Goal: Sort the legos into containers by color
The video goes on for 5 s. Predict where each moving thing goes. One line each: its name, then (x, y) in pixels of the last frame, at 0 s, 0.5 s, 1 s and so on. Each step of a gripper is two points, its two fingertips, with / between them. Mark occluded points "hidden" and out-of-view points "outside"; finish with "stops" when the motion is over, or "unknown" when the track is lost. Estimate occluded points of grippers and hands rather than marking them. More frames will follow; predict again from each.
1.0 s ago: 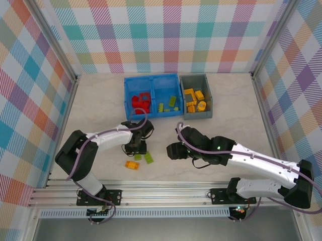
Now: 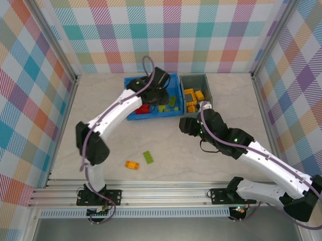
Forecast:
green lego brick: (162, 105) (165, 96) (167, 95) (168, 92) stops
orange lego brick: (132, 165) (132, 165) (132, 165) (132, 165) (132, 165) hidden hidden (164, 109) (193, 106) (193, 105) hidden
robot's left gripper: (159, 100)/(164, 100) (161, 93)/(166, 92) (160, 93)/(168, 93) (150, 83)/(159, 80) (94, 147)/(104, 142) (83, 168)/(91, 161) (85, 165)/(93, 158) (120, 142)/(128, 137) (158, 128)/(167, 125) (164, 126)/(173, 124) (153, 134)/(165, 131)
robot's right gripper: (181, 121)/(193, 121) (178, 110)/(189, 111) (177, 113)/(188, 114) (162, 132)/(173, 129) (136, 164)/(143, 154) (129, 173)/(135, 161) (132, 167)/(134, 162) (163, 118)/(167, 115) (193, 107)/(198, 107) (195, 107)/(201, 106) (193, 103)/(201, 103)

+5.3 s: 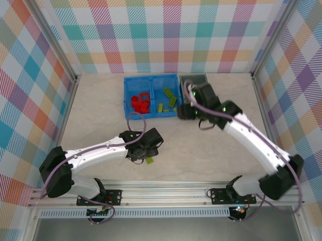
green lego brick: (148, 157) (148, 157) (148, 157) hidden (159, 102) (160, 103) (161, 103) stops
robot's left gripper: (139, 154)/(152, 150) (142, 161)/(153, 158) (144, 159)/(151, 157) (147, 150)/(152, 149) (164, 108)/(169, 107) (166, 95)/(169, 94) (163, 101)/(171, 99) (139, 99)/(154, 93) (91, 131)/(110, 124) (96, 127)/(113, 123) (98, 124)/(115, 121)
robot's right gripper: (181, 110)/(193, 108) (181, 150)/(192, 146) (182, 150)/(193, 148) (183, 148)/(194, 145) (181, 127)/(193, 125) (181, 111)/(192, 111) (182, 113)/(194, 114) (211, 114)/(230, 120) (220, 121)/(237, 129) (218, 122)/(235, 125) (213, 119)/(230, 119)

